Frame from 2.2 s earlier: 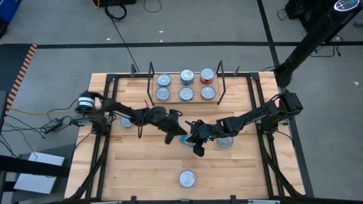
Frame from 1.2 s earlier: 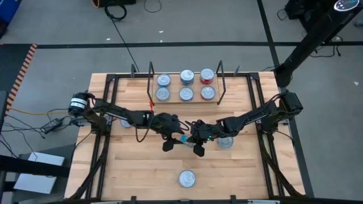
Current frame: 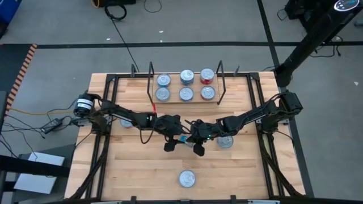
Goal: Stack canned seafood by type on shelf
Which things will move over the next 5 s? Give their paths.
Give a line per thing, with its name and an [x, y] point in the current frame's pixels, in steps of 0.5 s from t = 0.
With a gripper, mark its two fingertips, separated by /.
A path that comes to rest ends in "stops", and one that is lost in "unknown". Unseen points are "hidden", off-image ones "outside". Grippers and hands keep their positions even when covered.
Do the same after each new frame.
teal-label seafood can: [187, 141] [185, 141] [186, 137] [186, 131] hidden hidden hidden hidden hidden hidden hidden
robot's left gripper: [186, 134]/[184, 143] [189, 135]/[187, 144] [186, 136]/[185, 142] [185, 128]/[184, 134] [172, 85]/[173, 91] [163, 79]/[164, 84] [162, 80]/[164, 85] [162, 80]/[164, 85] stops
robot's right gripper: [187, 141]/[187, 140] [187, 141]/[187, 141] [187, 141]/[187, 141] [192, 138]/[192, 137] [201, 129]/[201, 129] stops

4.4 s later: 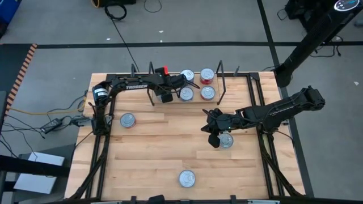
robot's left gripper: [163, 79]/[165, 86] [161, 77]/[163, 85] [162, 80]/[162, 82] [162, 81]/[162, 81] [169, 87]/[169, 87] [169, 80]/[169, 80] [168, 76]/[168, 76] [165, 78]/[165, 78] [169, 83]/[169, 83] [167, 84]/[167, 84] [166, 96]/[166, 96]
robot's right gripper: [202, 130]/[202, 130] [202, 130]/[202, 130] [202, 130]/[202, 130] [202, 130]/[202, 130] [202, 132]/[202, 131] [211, 124]/[211, 123] [212, 118]/[212, 118] stops

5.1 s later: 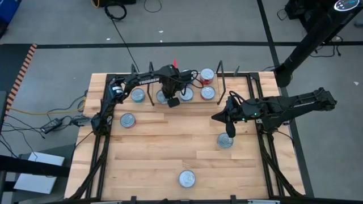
teal-label seafood can: [138, 95] [138, 95] [138, 95] [138, 95] [138, 95] [138, 95] [138, 95] [138, 95] [138, 97] [141, 107] [149, 123]
robot's left gripper: [167, 96]/[167, 96] [173, 97]/[173, 97] [172, 96]/[172, 96] [168, 95]/[168, 95] [170, 87]/[170, 87] [154, 79]/[154, 79] [138, 95]/[138, 95] [139, 96]/[139, 96] [139, 101]/[139, 101] [140, 113]/[140, 113] [147, 129]/[147, 129]

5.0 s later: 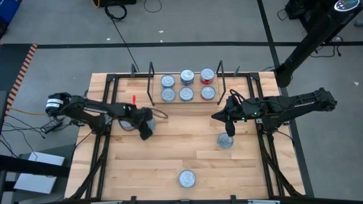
teal-label seafood can: [149, 123] [161, 130] [173, 136] [182, 142] [182, 142] [182, 141] [181, 140] [181, 139] [181, 139] [180, 140] [178, 141]
robot's left gripper: [147, 129]/[147, 129] [169, 141]/[169, 141] [187, 142]/[187, 142] [179, 134]/[179, 134] [174, 125]/[174, 125] [178, 129]/[178, 129] [183, 132]/[183, 132] [182, 139]/[182, 139] stops
robot's right gripper: [212, 117]/[212, 117] [212, 120]/[212, 119] [212, 121]/[212, 121] [202, 133]/[202, 133] [190, 147]/[190, 147] [187, 154]/[187, 153] [185, 146]/[185, 146] [185, 136]/[185, 136] [187, 138]/[187, 135] [181, 143]/[181, 131] [180, 145]/[179, 136]

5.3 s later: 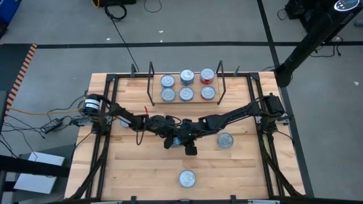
teal-label seafood can: [178, 141] [177, 121] [176, 100] [172, 81] [166, 77] [166, 76] [166, 78] stops
robot's left gripper: [182, 136]/[182, 136] [174, 127]/[174, 127] [167, 126]/[167, 126] [168, 125]/[168, 125] [168, 125]/[168, 125] [168, 125]/[168, 125] [168, 127]/[168, 127] [167, 127]/[167, 127] [168, 127]/[168, 127] [169, 129]/[169, 129] [168, 132]/[168, 132]
robot's right gripper: [180, 144]/[179, 139] [182, 136]/[182, 130] [180, 104]/[181, 98] [176, 83]/[176, 77] [166, 80]/[166, 75] [168, 77]/[168, 72] [170, 81]/[170, 74] [172, 84]/[170, 75] [167, 94]/[167, 93] [175, 113]/[175, 113] [199, 149]/[199, 149]

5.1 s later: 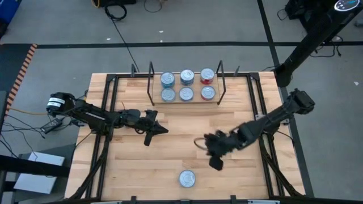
pale blue seafood can: hidden hidden hidden hidden [211, 132] [210, 132] [207, 130] [198, 136] [195, 148] [199, 148] [199, 147]
robot's right gripper: [206, 154]/[206, 154] [218, 146]/[221, 142] [219, 145]/[222, 141] [215, 140]/[216, 138] [207, 138]/[207, 137] [209, 142]/[210, 138] [208, 137]/[208, 137] [197, 137]/[197, 137] [196, 147]/[196, 147] [197, 144]/[197, 144] [194, 139]/[196, 136]

